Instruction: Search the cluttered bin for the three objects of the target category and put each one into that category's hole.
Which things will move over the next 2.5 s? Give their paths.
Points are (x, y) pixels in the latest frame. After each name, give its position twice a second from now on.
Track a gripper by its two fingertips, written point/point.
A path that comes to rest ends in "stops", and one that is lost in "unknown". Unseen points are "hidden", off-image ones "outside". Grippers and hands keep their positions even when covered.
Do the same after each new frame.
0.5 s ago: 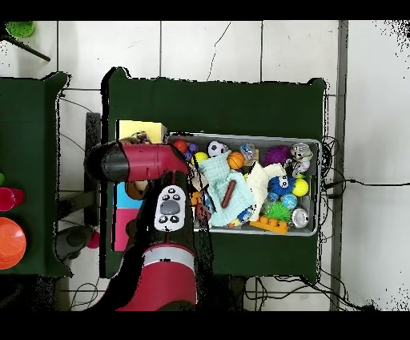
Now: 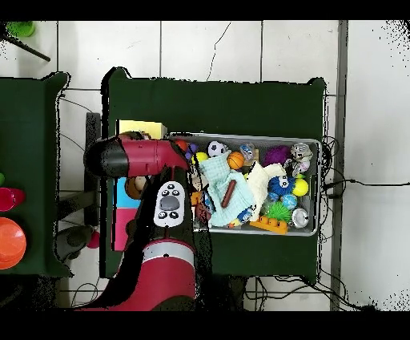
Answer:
gripper: (140, 136)/(140, 136) (141, 144)/(141, 144) (136, 155)/(136, 155) (138, 144)/(138, 144) (145, 135)/(145, 135) (147, 136)/(147, 136)

